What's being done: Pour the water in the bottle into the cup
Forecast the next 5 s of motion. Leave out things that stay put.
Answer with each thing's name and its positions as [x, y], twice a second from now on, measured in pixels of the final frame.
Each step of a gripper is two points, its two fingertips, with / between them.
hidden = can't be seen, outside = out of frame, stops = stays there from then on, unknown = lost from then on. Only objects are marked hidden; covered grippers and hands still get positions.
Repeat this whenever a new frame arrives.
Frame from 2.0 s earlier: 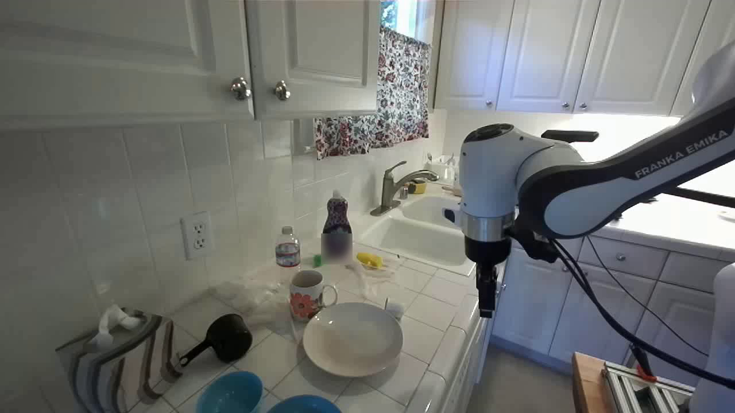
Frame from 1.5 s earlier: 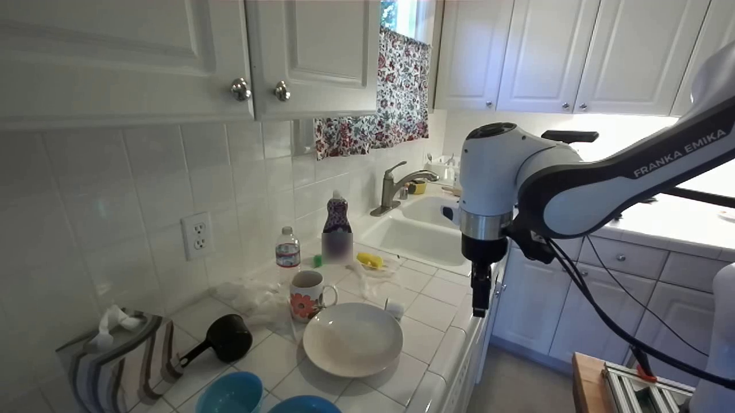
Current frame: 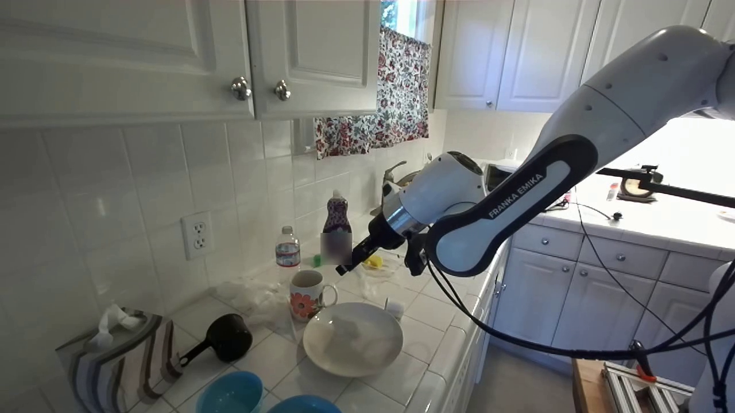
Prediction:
clear plastic water bottle: [288, 263] [288, 263] [288, 263] [288, 263] [288, 263] [288, 263] [288, 263] [288, 261] [288, 256] [288, 252] [293, 242]
gripper: [357, 256]/[339, 271] [348, 237]/[328, 249] [319, 241]/[296, 253] [305, 224]/[280, 233] [303, 219]/[277, 226] [301, 221]/[277, 227] [297, 226]/[277, 233] [290, 229]/[279, 232] [288, 227]/[279, 230] [290, 221]/[281, 224] [298, 206]/[288, 207]

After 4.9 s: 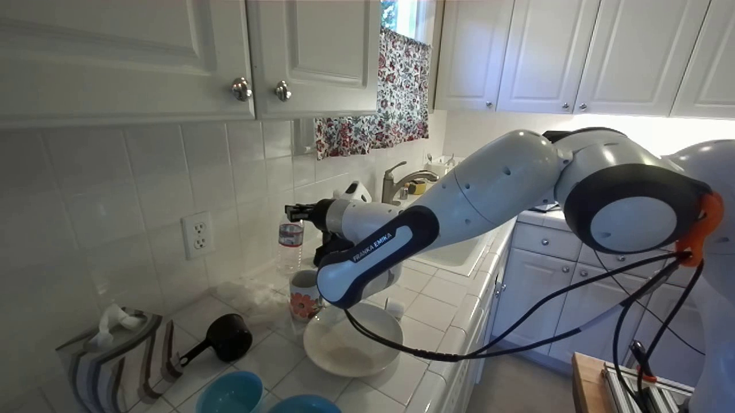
clear plastic water bottle: [291, 243] [299, 239] [309, 241] [324, 244] [340, 246] [346, 249] [363, 243] [381, 230] [377, 238] [372, 243] [361, 242]
gripper: [295, 208]/[285, 209] [305, 202]/[295, 203] [307, 206]/[298, 207] [324, 208]/[315, 211] [342, 208]/[333, 211] [345, 211]/[336, 213] [363, 209]/[355, 211] [390, 197]/[381, 197] [380, 204]/[372, 205] [369, 211]/[362, 215] [352, 212]/[345, 218]

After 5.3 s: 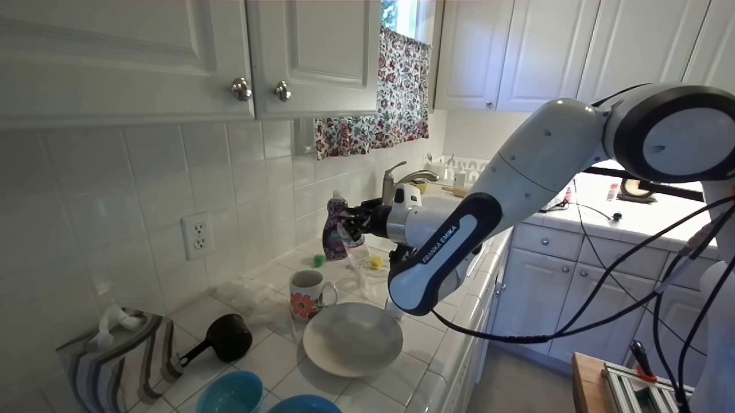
clear plastic water bottle: [355, 241] [354, 241] [341, 250] [334, 251] [336, 248] [343, 247] [347, 245] [347, 243] [346, 241] [345, 237] [344, 234]
gripper: [344, 211]/[338, 219] [344, 212]/[338, 219] [327, 221]/[321, 230] [310, 231]/[305, 242] [314, 230]/[311, 241] [319, 237]/[318, 249] [320, 238]/[320, 249] [318, 243]/[320, 255] stops

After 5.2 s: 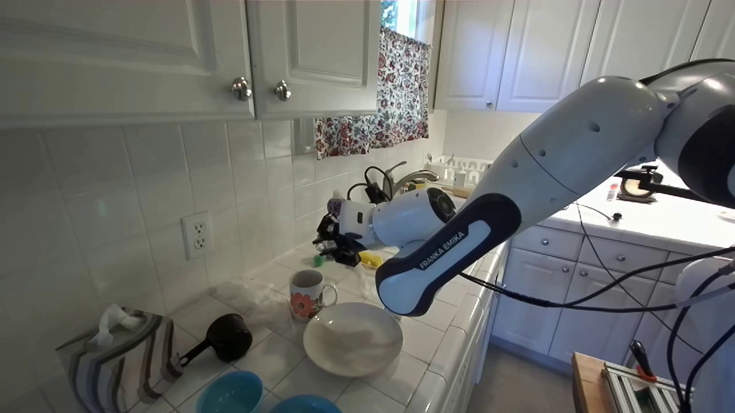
clear plastic water bottle: [343, 233] [337, 231] [330, 231] [328, 231] [327, 231] [326, 231] [324, 229] [320, 228] [318, 230] stops
gripper: [315, 242]/[321, 252] [307, 243]/[314, 252] [302, 245]/[309, 254] [304, 246]/[312, 254] [306, 249]/[315, 257] [309, 251]/[318, 258] [307, 251]/[317, 257] stops

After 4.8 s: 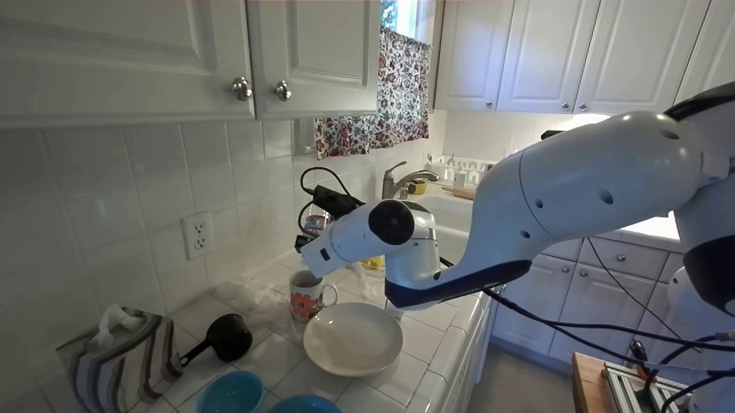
clear plastic water bottle: [315, 234] [316, 236] [317, 236] [318, 235] [321, 232] [327, 226] [331, 223] [330, 223] [330, 227] [326, 231] [320, 233]
gripper: [304, 253]/[315, 256] [305, 255]/[316, 258] [307, 255]/[318, 258] [307, 255]/[318, 258] [301, 249]/[311, 255] [302, 229]/[308, 239] [306, 216]/[308, 228] [309, 205]/[306, 216] [313, 198]/[306, 207] [317, 196]/[308, 202] [323, 196]/[313, 198]

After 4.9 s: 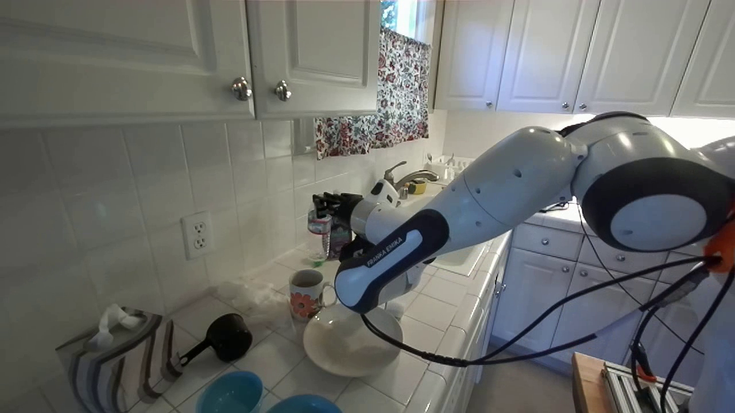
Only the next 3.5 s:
clear plastic water bottle: [320, 233] [317, 236] [322, 241] [331, 248] stops
gripper: [323, 196]/[313, 198] [325, 201]/[315, 202] [328, 209]/[319, 209] [334, 215]/[325, 216] [335, 219]/[326, 221] [337, 220]/[327, 222] [345, 216]/[322, 221] [346, 189]/[317, 198]

